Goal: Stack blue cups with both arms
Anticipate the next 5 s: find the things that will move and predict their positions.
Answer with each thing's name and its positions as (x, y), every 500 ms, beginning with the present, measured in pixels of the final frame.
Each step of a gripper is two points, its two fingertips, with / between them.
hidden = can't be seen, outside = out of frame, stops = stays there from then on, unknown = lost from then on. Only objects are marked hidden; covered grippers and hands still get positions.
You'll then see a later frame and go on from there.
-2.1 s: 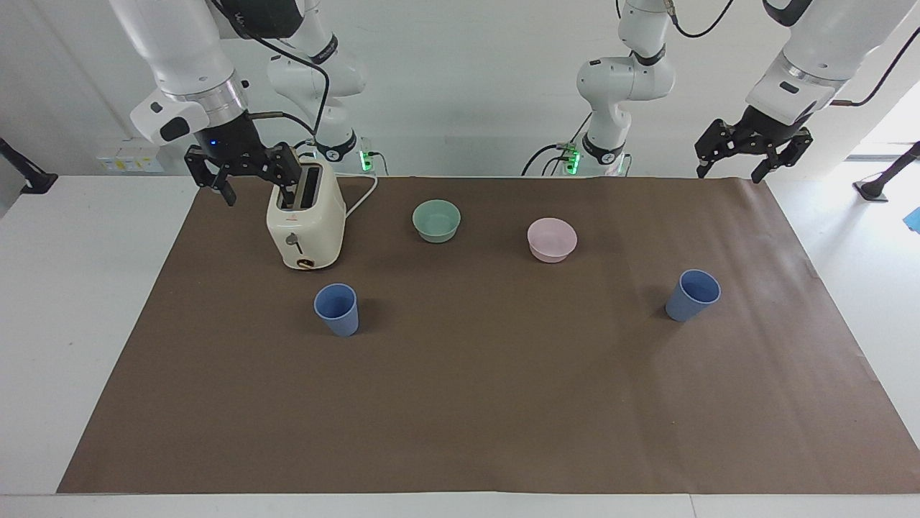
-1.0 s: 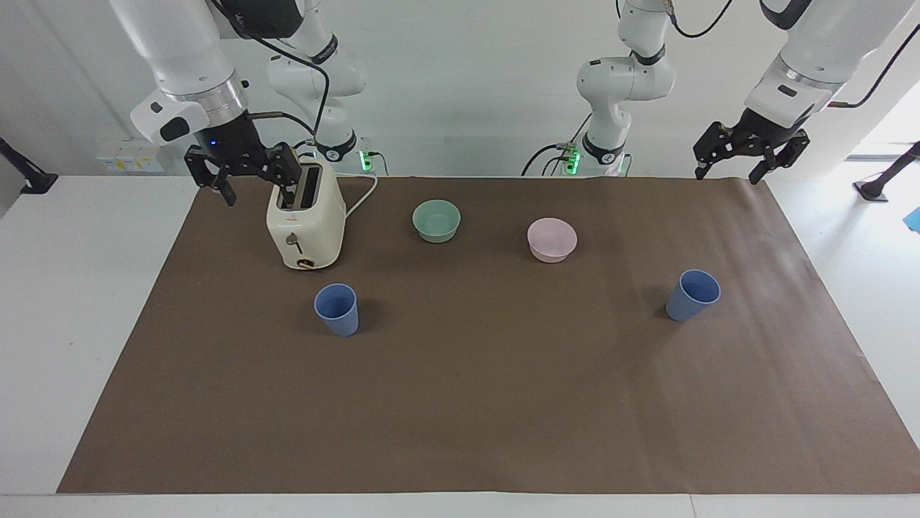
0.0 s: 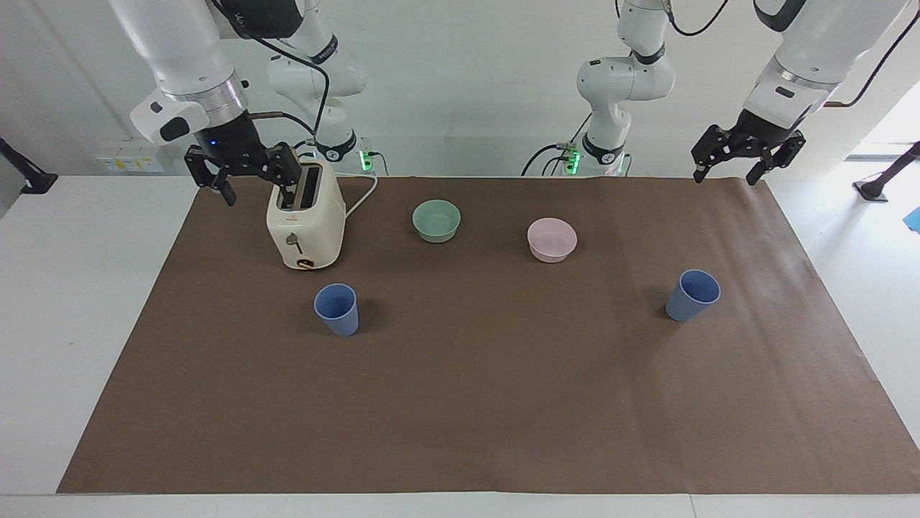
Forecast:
blue cup: (693, 295) (693, 295) (693, 295) (693, 295) (693, 295) (696, 300) (637, 303) (532, 300) (502, 297) stops
robot's left gripper: (703, 184)/(752, 185) (716, 235)/(760, 231) (717, 271)/(755, 264) (698, 287)/(734, 280) (700, 289)/(713, 287) (710, 297)/(712, 297) (619, 295)/(621, 294) (538, 293)/(540, 292) (515, 292)/(517, 292) (512, 294)/(523, 292) (510, 297)/(537, 291)

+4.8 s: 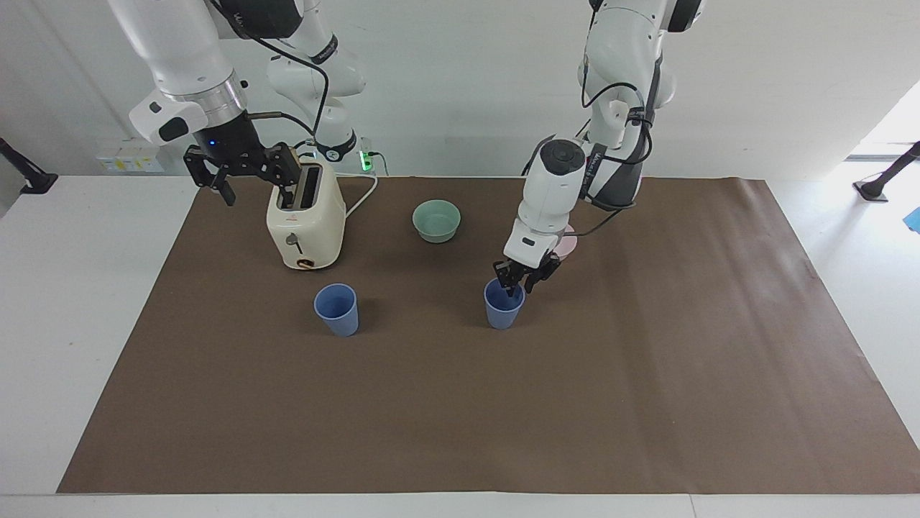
blue cup: (336, 309) (336, 309) (336, 309) (336, 309) (336, 309) (336, 309) (336, 309) (336, 309) (341, 310) (391, 291) (443, 271)
robot's left gripper: (512, 296)/(527, 292) (523, 297)/(561, 288) (601, 269)/(643, 262) (664, 253)/(708, 251) (697, 244)/(742, 246) (714, 210)/(766, 212) (718, 173)/(773, 176) stops
robot's right gripper: (234, 202)/(288, 201) (230, 204)/(284, 203) (248, 247)/(297, 246) (276, 301)/(321, 300) (291, 313)/(335, 311) (294, 311)/(337, 309) (300, 311)/(335, 309) (319, 311)/(321, 311) (342, 306)/(345, 306) (378, 284)/(380, 284) (428, 267)/(431, 266)

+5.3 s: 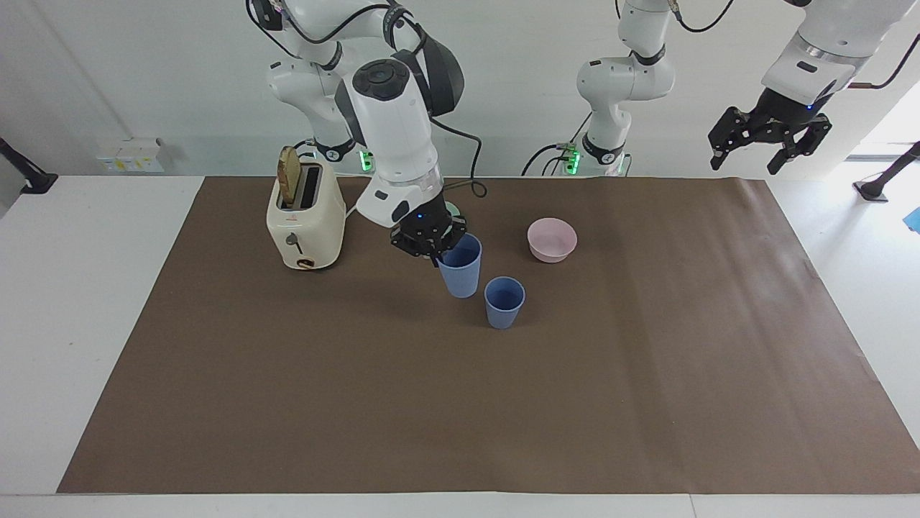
blue cup: (460, 265) (496, 256) (506, 265) (506, 273) (504, 278) (500, 282) (500, 283) (502, 297) stops
robot's right gripper: (446, 262)/(449, 261) (473, 258)/(475, 257) (485, 267)/(487, 266) (484, 275)/(486, 275) (483, 282)/(486, 281) (479, 285)/(482, 284) (467, 287)/(493, 281) (457, 287)/(499, 278) (399, 281)/(445, 274) (301, 264)/(353, 261) (234, 228)/(289, 228)

